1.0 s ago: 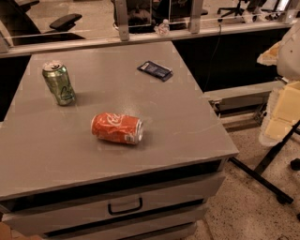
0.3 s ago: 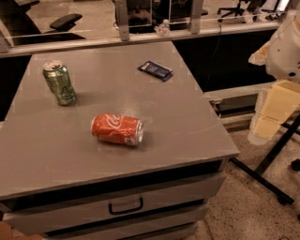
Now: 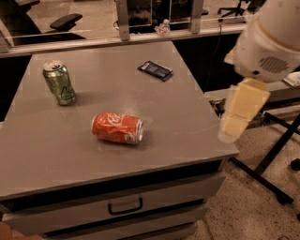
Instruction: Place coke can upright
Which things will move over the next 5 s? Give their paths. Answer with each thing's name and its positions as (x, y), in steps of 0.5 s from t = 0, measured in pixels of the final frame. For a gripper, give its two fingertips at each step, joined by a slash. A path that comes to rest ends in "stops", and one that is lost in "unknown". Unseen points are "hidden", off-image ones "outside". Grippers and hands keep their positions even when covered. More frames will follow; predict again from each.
red coke can: (117, 128) (117, 127) (117, 127) (117, 129) (117, 129) (117, 129) (120, 118) (125, 102) (135, 80) (143, 63) (157, 60)
robot gripper: (226, 138)/(226, 60) (174, 140)/(185, 63) (132, 149)/(146, 74) (111, 154)/(122, 84) (98, 152)/(111, 88) (104, 145)/(113, 106) (110, 131)/(118, 102) (115, 113)/(124, 87) (125, 90)/(133, 67) (135, 71)/(140, 51) (152, 68)/(154, 48)

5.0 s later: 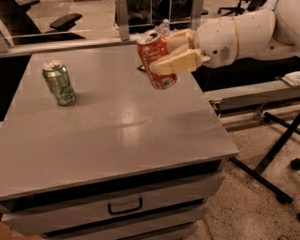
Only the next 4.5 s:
red coke can: (157, 60) (156, 70) (155, 77) (151, 85) (145, 93) (142, 102) (140, 107) (140, 109) stops
robot gripper: (152, 68)/(154, 48) (152, 81)/(153, 59) (150, 88)/(152, 66) (146, 95)/(148, 73) (141, 102)/(143, 82) (137, 111)/(141, 90) (135, 115)/(139, 94) (136, 122)/(140, 95) (140, 136)/(148, 90) (160, 144)/(173, 86)

